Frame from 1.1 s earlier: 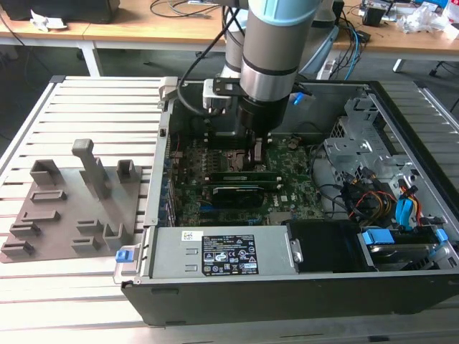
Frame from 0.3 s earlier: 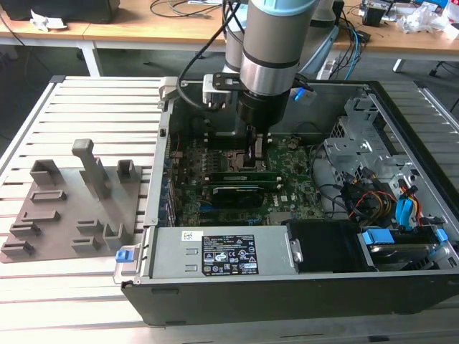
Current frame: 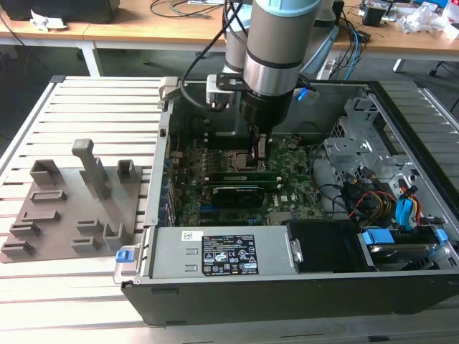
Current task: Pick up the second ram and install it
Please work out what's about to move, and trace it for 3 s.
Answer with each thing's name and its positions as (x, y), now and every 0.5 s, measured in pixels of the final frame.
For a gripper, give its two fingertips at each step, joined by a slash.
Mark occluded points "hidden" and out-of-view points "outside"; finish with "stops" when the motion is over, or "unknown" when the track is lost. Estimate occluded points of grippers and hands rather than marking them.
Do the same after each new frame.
robot gripper: (252, 166)/(252, 162) (269, 169)/(268, 166) (275, 172)/(274, 168) (274, 174)/(273, 171) (256, 173)/(256, 170) (239, 172)/(239, 169) (228, 172)/(228, 168)

